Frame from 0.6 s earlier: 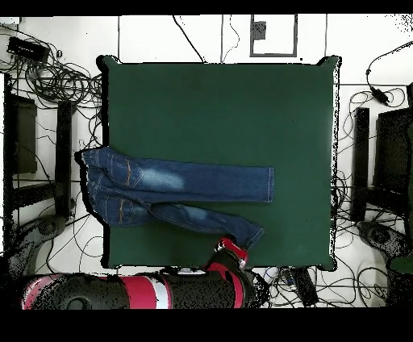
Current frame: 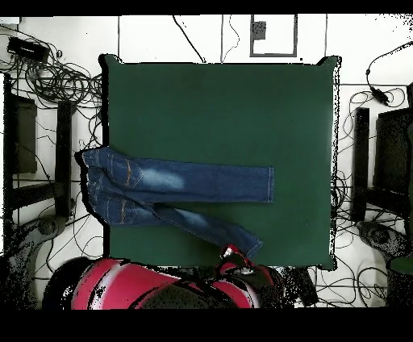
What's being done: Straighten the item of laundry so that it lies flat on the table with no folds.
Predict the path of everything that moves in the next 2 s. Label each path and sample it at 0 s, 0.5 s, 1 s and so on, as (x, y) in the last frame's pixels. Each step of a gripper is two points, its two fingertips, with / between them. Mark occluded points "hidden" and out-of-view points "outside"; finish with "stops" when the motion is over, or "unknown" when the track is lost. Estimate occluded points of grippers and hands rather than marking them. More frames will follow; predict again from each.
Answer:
red robot gripper: (228, 247)/(232, 248) (233, 258)/(236, 255) (227, 265)/(229, 260) (220, 264)/(223, 258) (219, 261)/(221, 256)

